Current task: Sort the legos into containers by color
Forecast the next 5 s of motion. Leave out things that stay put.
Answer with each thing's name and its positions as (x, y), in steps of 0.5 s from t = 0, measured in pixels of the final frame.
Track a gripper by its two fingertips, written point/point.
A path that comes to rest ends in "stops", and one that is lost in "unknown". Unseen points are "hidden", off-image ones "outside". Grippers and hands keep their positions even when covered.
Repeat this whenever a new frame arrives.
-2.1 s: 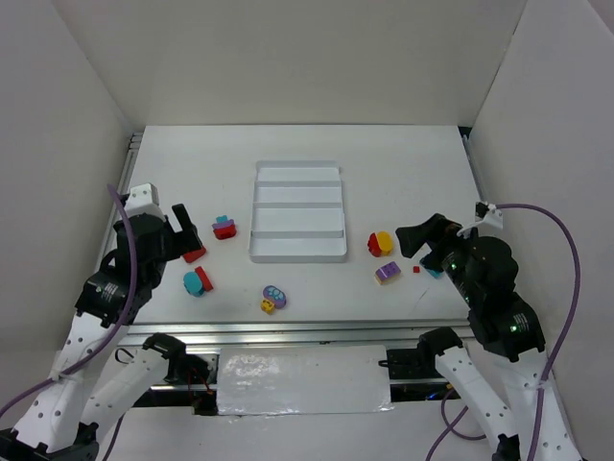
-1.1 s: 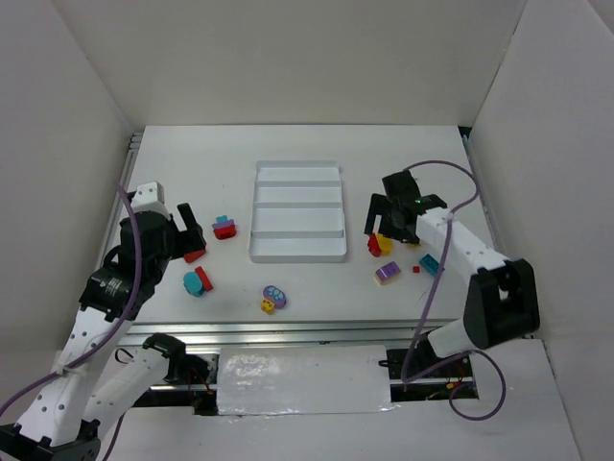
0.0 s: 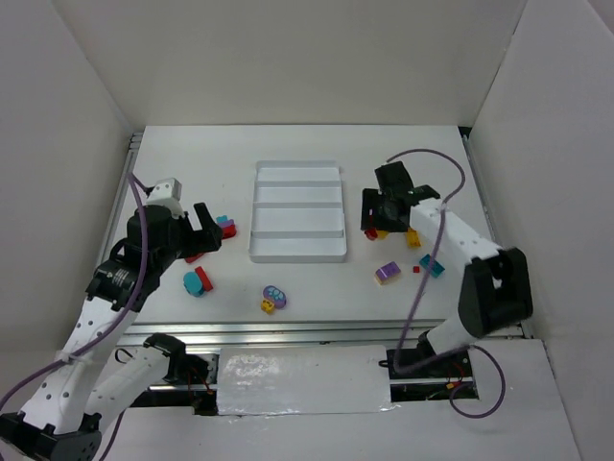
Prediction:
red sloped lego brick: (370, 231) (319, 239) (305, 249) (301, 251) (299, 251) (298, 251) (295, 249) (293, 245) (296, 240) (295, 233) (291, 232)
yellow rounded lego brick: (381, 229) (335, 239) hidden hidden hidden (308, 238) (307, 237) (305, 236) (309, 229) (304, 220) (300, 218)
robot's left gripper: (188, 234)/(221, 229) (274, 225)/(292, 223) (294, 236)/(312, 235) (303, 237)/(311, 237) (302, 234)/(310, 235) (300, 234)/(308, 234) (293, 233)/(302, 234) (294, 227)/(303, 228) (299, 218)/(307, 220) (292, 214)/(298, 214) (288, 212)/(293, 213)
robot's right gripper: (363, 228)/(387, 230) (314, 244)/(336, 237) (300, 251)/(319, 242) (295, 252)/(315, 245) (294, 250)/(315, 242) (293, 248)/(319, 238) (298, 252)/(322, 239) (325, 236)/(343, 226) (318, 262)/(326, 249) (312, 255)/(313, 241) (301, 241)/(301, 230)

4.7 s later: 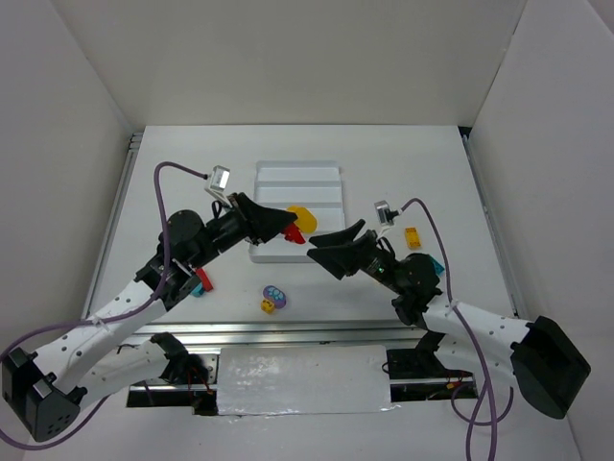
red sloped lego brick: (294, 232) (290, 232) (286, 232) (281, 235) (280, 240) (275, 237) (270, 225) (275, 231) (278, 234) (280, 235) (283, 236)
yellow rounded lego brick: (301, 219) (300, 218) (296, 217) (292, 219) (291, 223) (284, 218) (275, 204) (283, 209) (290, 213) (294, 214) (296, 215)
robot's left gripper: (289, 213)/(295, 214) (288, 211)/(292, 212) (285, 211)/(289, 212) (277, 213)/(282, 214) (278, 218)/(284, 219) (272, 220)/(280, 220) (262, 204)/(270, 203) (270, 206)/(277, 207) (278, 213)/(283, 215) stops
robot's right gripper: (308, 248)/(310, 238) (299, 239)/(298, 229) (291, 237)/(290, 232) (281, 244)/(282, 238) (283, 249)/(284, 243) (281, 259)/(283, 251) (284, 278)/(288, 267) (294, 257)/(300, 241) (288, 246)/(287, 229) (278, 244)/(276, 229) (281, 237)/(279, 230)

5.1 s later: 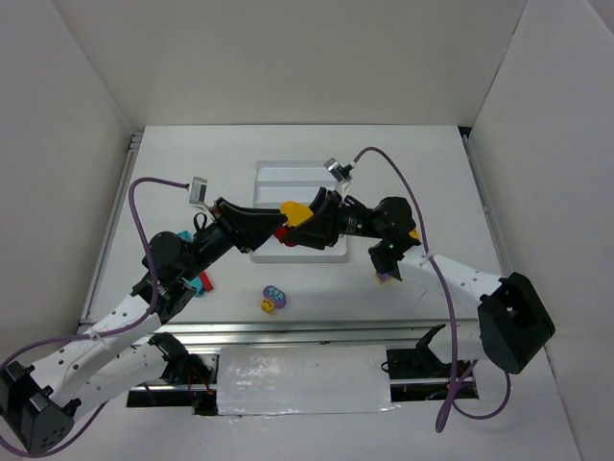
red sloped lego brick: (285, 236) (285, 238) (284, 240) (284, 243) (286, 242) (286, 241) (284, 248) (281, 260) (279, 272) (318, 320) (331, 333)
yellow rounded lego brick: (296, 214) (296, 215) (293, 217) (292, 220) (294, 218) (294, 217) (291, 212) (287, 196) (282, 181) (268, 175) (256, 191)
robot's left gripper: (282, 212)/(285, 215) (282, 211)/(286, 216) (283, 211)/(289, 216) (286, 211)/(294, 215) (290, 205)/(298, 210) (289, 207)/(297, 211) (285, 207)/(293, 211) (283, 206)/(290, 209) (272, 173)/(281, 174) (254, 168)/(264, 167) (244, 183)/(255, 183)
robot's right gripper: (281, 236)/(280, 230) (282, 237)/(279, 231) (281, 239)/(279, 233) (280, 242)/(279, 237) (283, 241)/(282, 235) (284, 243)/(283, 237) (284, 243)/(282, 237) (282, 240)/(280, 235) (286, 217)/(290, 213) (302, 226)/(317, 226) (320, 242)/(347, 244)

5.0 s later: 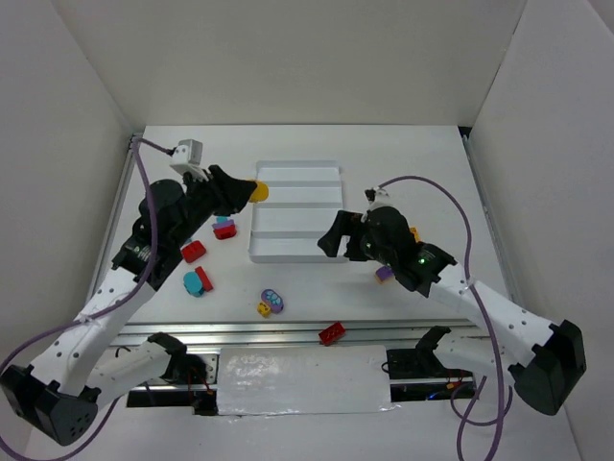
red sloped lego brick: (331, 333) (331, 333) (331, 333) (331, 333) (331, 333) (331, 333) hidden hidden hidden hidden (303, 224)
yellow rounded lego brick: (256, 191) (288, 220) (301, 236) (310, 245) stops
robot's left gripper: (244, 183)/(255, 183) (283, 207)/(295, 207) (292, 226)/(305, 226) (272, 215)/(301, 212) (220, 220)/(253, 217) (213, 249)/(245, 253) (217, 251)/(249, 255) (218, 251)/(249, 256) (195, 251)/(229, 249) (188, 251)/(224, 248) (186, 251)/(221, 246)
robot's right gripper: (320, 242)/(347, 244) (355, 251)/(383, 257) (363, 259)/(391, 264) (347, 275)/(378, 280) (324, 315)/(358, 315) (310, 325)/(343, 325) (313, 332)/(342, 331) (319, 331)/(343, 328) (299, 267)/(324, 266) (292, 206)/(315, 205) (293, 214)/(322, 211)

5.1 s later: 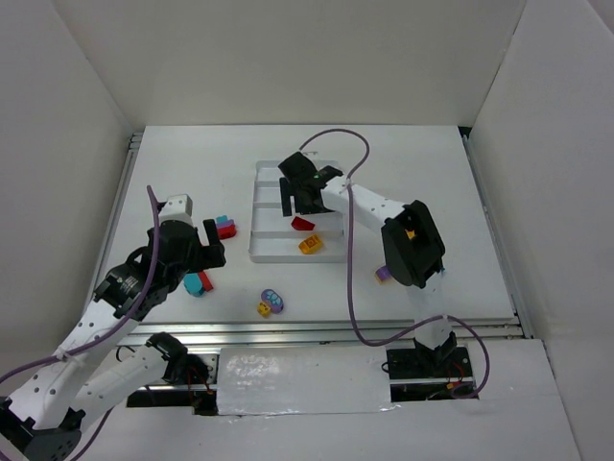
purple oval lego with blue pattern: (272, 301) (272, 301) (272, 301) (272, 301) hidden (289, 279) hidden hidden (296, 273) (299, 285) (299, 295)
small yellow square lego: (264, 309) (264, 309) (264, 309) (264, 309) hidden (281, 287) (282, 286) (283, 285) (283, 282) (285, 295) (284, 303)
robot's left gripper: (187, 251)/(222, 246) (173, 252)/(208, 242) (168, 252)/(202, 241) (170, 252)/(204, 241) (226, 250)/(252, 248) (280, 264)/(293, 267) (292, 272)/(299, 272) (293, 272)/(300, 273) (291, 262)/(298, 266) (299, 275)/(300, 283) (301, 284)/(300, 294)
robot's right gripper: (294, 212)/(323, 209) (269, 273)/(298, 257) (259, 305)/(283, 285) (259, 310)/(275, 296) (272, 298)/(290, 285) (277, 289)/(294, 276) (277, 286)/(297, 272) (274, 289)/(299, 271) (289, 303)/(308, 279) (303, 297)/(315, 276) (297, 300)/(297, 290)

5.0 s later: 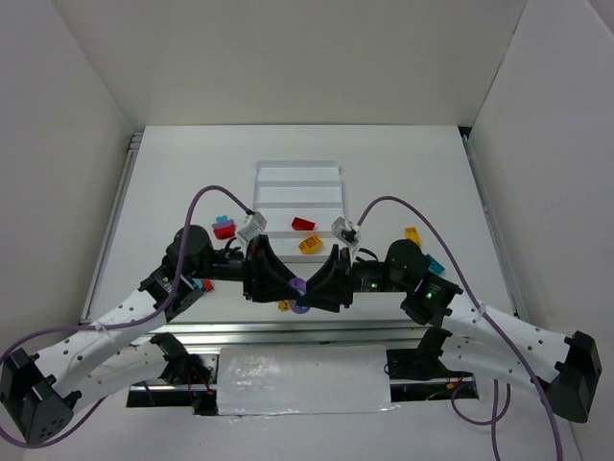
purple oval lego with blue pattern: (299, 296) (310, 291) (326, 273) (342, 252) (341, 250) (339, 249) (334, 232) (326, 204) (323, 192) stops
small yellow square lego: (284, 303) (295, 293) (296, 284) (294, 273) (289, 263) (284, 253) (281, 248) stops
robot's left gripper: (301, 284)/(300, 294) (294, 270)/(297, 294) (304, 282)/(304, 293) (296, 263)/(301, 271) (278, 240)/(290, 241) (271, 234)/(295, 234) (243, 217)/(274, 211) (204, 239)/(239, 238) (202, 249)/(237, 252) stops
robot's right gripper: (297, 300)/(297, 291) (309, 295)/(310, 284) (312, 292)/(313, 282) (338, 254)/(344, 247) (340, 247)/(347, 243) (336, 255)/(342, 249) (327, 227)/(336, 227) (313, 184)/(323, 186) (317, 187)/(336, 190) (339, 196)/(370, 204) (372, 253)/(400, 269)

